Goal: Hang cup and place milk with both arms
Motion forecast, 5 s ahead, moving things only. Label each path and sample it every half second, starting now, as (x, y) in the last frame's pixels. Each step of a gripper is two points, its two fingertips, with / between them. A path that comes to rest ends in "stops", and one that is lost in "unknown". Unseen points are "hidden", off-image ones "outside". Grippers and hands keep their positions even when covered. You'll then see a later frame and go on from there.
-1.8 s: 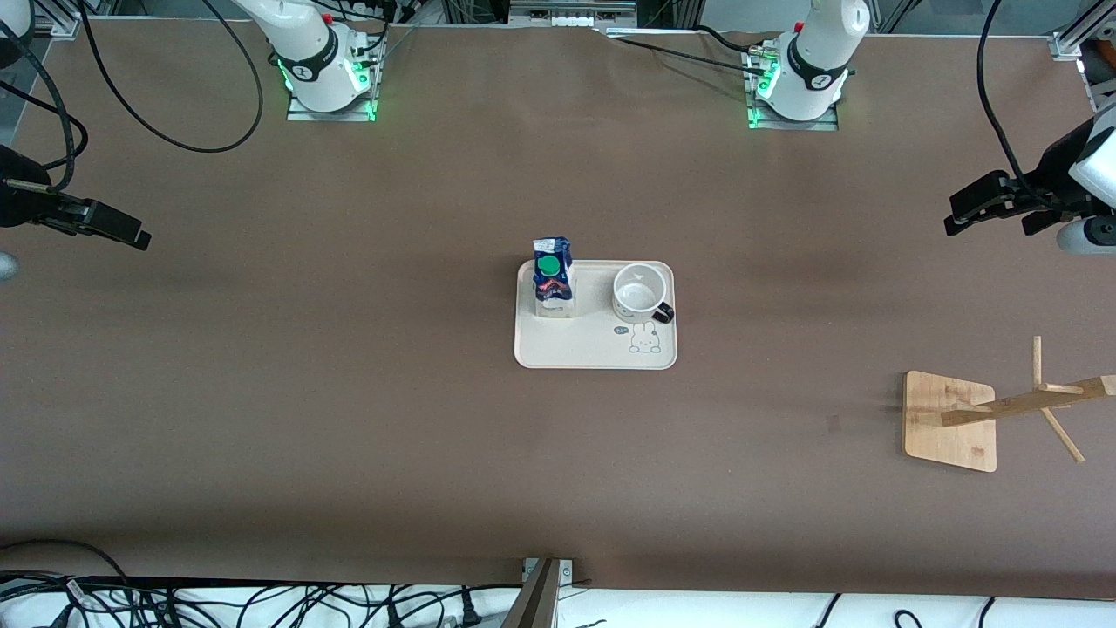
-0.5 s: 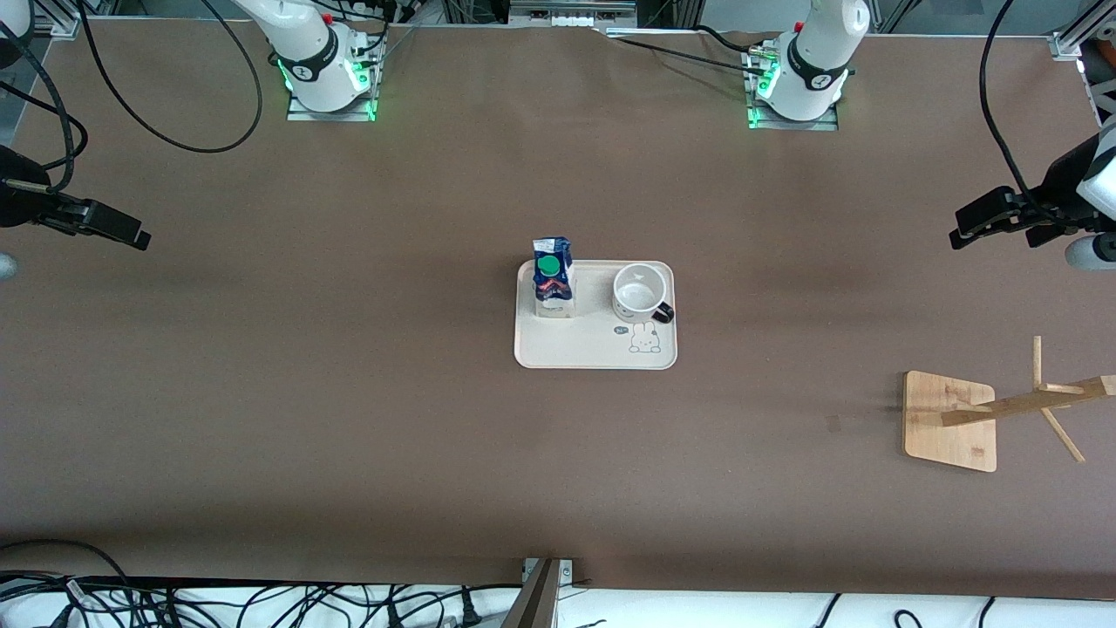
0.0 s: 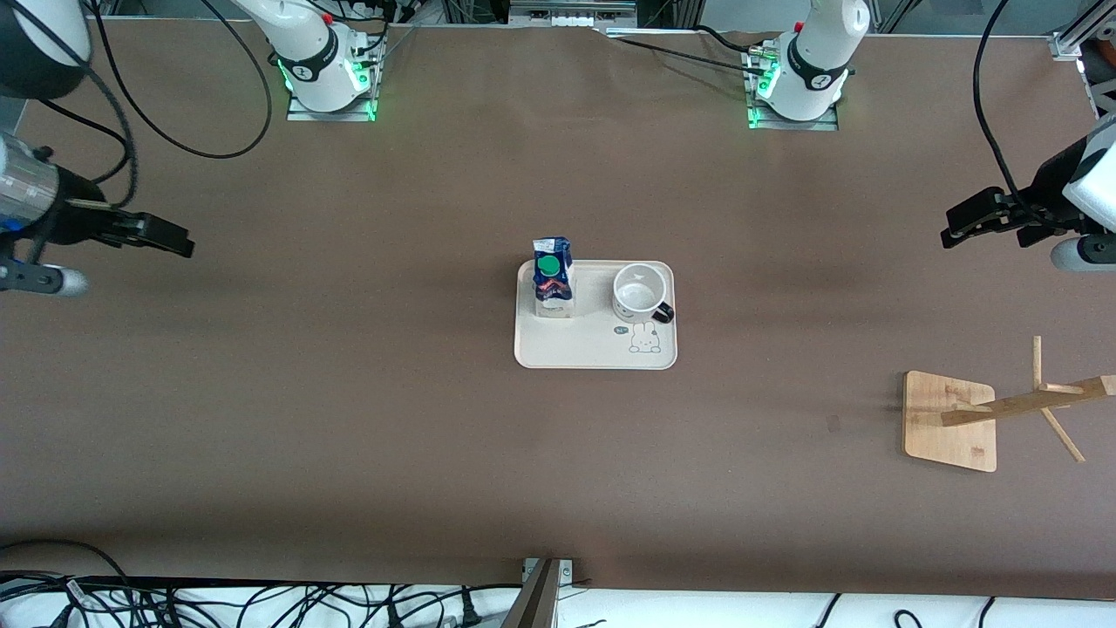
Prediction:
robot's left gripper: (946, 239)/(1016, 239) (932, 231)/(1002, 231) (922, 221)/(993, 222) (916, 218)/(986, 220) (913, 225)/(984, 228) (915, 226)/(989, 229) (906, 223)/(982, 227) (908, 224)/(984, 228) (908, 224)/(984, 228) (908, 224)/(984, 228) (900, 220)/(976, 226)
robot's right gripper: (126, 242)/(190, 251) (159, 254)/(221, 260) (251, 289)/(308, 286) (311, 304)/(366, 300) (398, 310)/(451, 313) (483, 294)/(534, 301) (523, 287)/(571, 297) (522, 288)/(571, 298) (527, 281)/(576, 290) (523, 273)/(571, 282) (518, 264)/(566, 272)

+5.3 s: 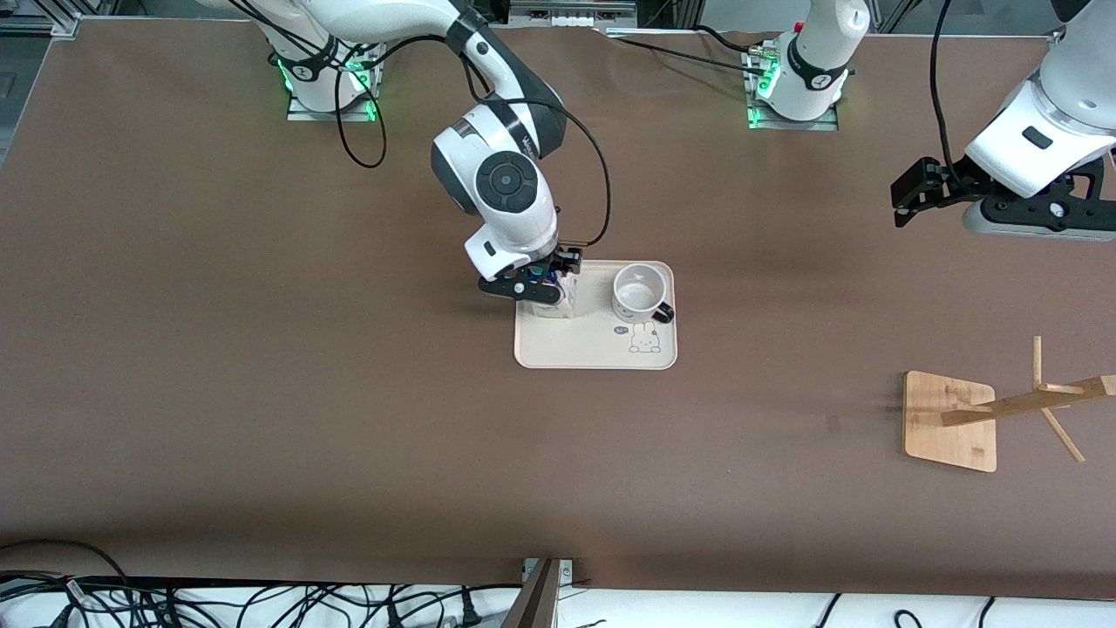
blue and white milk carton: (553, 277) (548, 279) (546, 277) (473, 265) (345, 273) (262, 275) (223, 294) (245, 314) (253, 310) stops
robot's left gripper: (900, 219)/(976, 225) (898, 218)/(974, 224) (898, 218)/(974, 224) (897, 218)/(973, 224) (860, 239)/(930, 247) (818, 271)/(880, 283) (678, 294)/(732, 289) (597, 313)/(641, 296) (588, 308)/(630, 291) (595, 300)/(634, 283) (620, 307)/(634, 303)
robot's right gripper: (520, 264)/(563, 272) (538, 267)/(552, 270) (541, 265)/(555, 267) (466, 239)/(483, 242) (329, 259)/(347, 259) (230, 266)/(247, 265) (203, 291)/(218, 291) (230, 311)/(245, 311) (235, 305)/(254, 305) (202, 308)/(251, 307) (121, 270)/(178, 269)

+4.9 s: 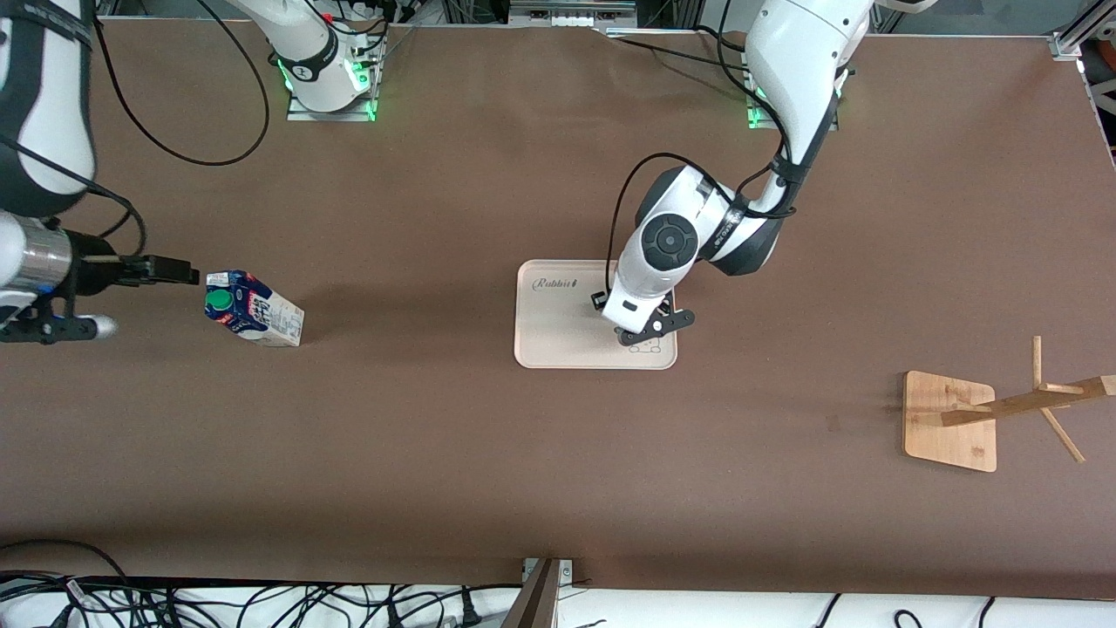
white smiley cup with black handle: hidden hidden hidden (950, 326) (993, 338) (1013, 349) (1029, 360) (1029, 375) (1021, 394) stops
robot's left gripper: (609, 303)/(632, 295) (639, 309)/(642, 308) (791, 301)/(795, 301) (927, 311)/(931, 311) (983, 320)/(988, 321) (1018, 339)/(1023, 340) (1029, 341)/(1034, 342) (1007, 339)/(1047, 348) (961, 315)/(1030, 332) (905, 247)/(971, 257) (921, 233)/(989, 240)
robot's right gripper: (141, 280)/(196, 278) (61, 257)/(131, 252) (91, 257)/(164, 248) (99, 264)/(178, 252) (136, 276)/(209, 281) (133, 277)/(204, 288) (87, 272)/(153, 290) (92, 253)/(159, 267) (91, 257)/(162, 265) (64, 252)/(133, 263) (74, 253)/(143, 263)

